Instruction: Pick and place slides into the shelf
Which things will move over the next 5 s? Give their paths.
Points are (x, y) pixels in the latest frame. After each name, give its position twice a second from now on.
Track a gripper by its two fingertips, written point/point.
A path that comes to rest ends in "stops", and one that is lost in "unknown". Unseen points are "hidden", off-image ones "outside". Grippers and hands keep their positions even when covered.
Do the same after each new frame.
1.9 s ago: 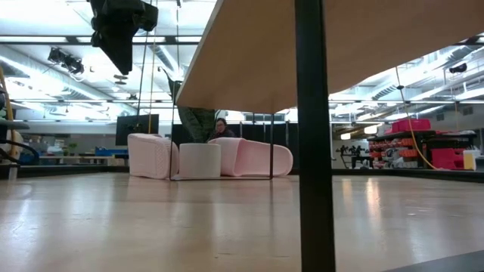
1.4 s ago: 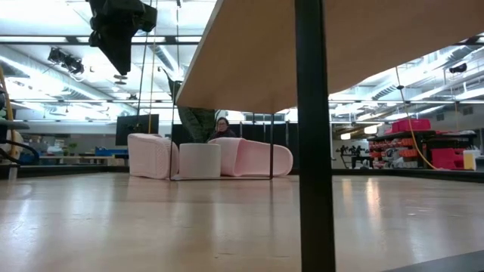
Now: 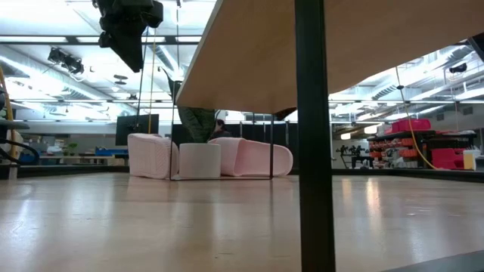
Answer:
robot's right gripper: (273, 110)/(276, 115) (272, 112)/(276, 118) (281, 114)/(283, 119) (281, 129)/(284, 133) (271, 128)/(276, 132) (268, 136)/(275, 140) (267, 134)/(274, 139) (260, 127)/(269, 133) (260, 127)/(270, 133) (266, 136)/(276, 139) (267, 139)/(278, 142)

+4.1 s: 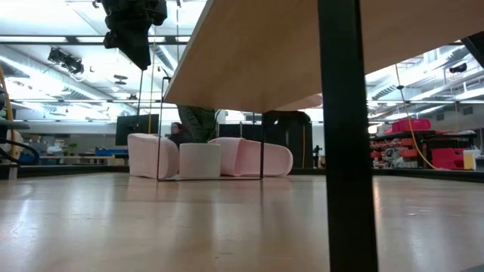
robot's left gripper: (145, 68)/(148, 65) (145, 68)/(148, 64) (145, 68)/(148, 64) (144, 68)/(147, 64) (145, 67)/(147, 64) (145, 67)/(147, 64) (143, 68)/(145, 65) (151, 65)/(152, 62) (174, 47)/(175, 43) outside outside
robot's right gripper: (262, 128)/(271, 134) (267, 136)/(276, 139) (268, 141)/(279, 145) (274, 151)/(280, 152) (276, 135)/(280, 136) (290, 94)/(293, 96) (319, 36)/(321, 40) outside outside outside outside

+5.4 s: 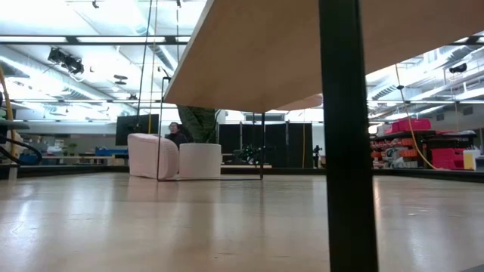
pink slide sandal: hidden (189, 6) (203, 2) (194, 4) (193, 4) (192, 4) (189, 7) (185, 12) (181, 18) stops
robot's left gripper: outside outside outside outside outside outside outside outside outside (140, 6)/(141, 3) (130, 40)/(134, 38)
robot's right gripper: outside (333, 8)/(330, 18) outside/(345, 6) outside/(344, 9) outside/(338, 20) outside/(337, 28) (347, 9)/(330, 35) outside/(321, 19) outside/(308, 23) outside outside

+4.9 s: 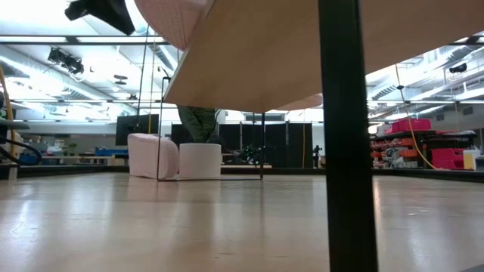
pink slide sandal: (153, 156) (153, 156) (153, 156) (153, 156) (153, 156) (153, 156) (150, 153) (146, 146) (142, 140) (144, 103) (147, 60)
robot's left gripper: (130, 34)/(133, 32) (131, 75)/(138, 73) (123, 102)/(135, 100) (128, 117)/(144, 116) (121, 127)/(140, 127) (125, 140)/(145, 138) (125, 145)/(144, 144) (132, 146)/(138, 146) (125, 128)/(129, 128) (130, 78)/(133, 77) (120, 37)/(123, 36)

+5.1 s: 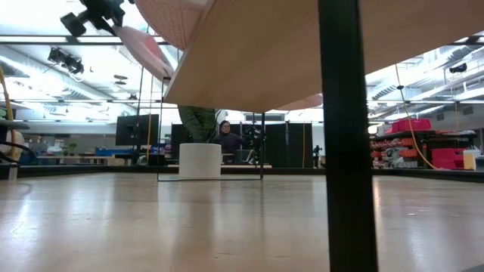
pink slide sandal: (147, 54) (157, 21) hidden hidden hidden hidden hidden hidden hidden hidden hidden
robot's left gripper: (118, 33)/(121, 32) (133, 3)/outside outside outside outside outside outside outside outside outside outside

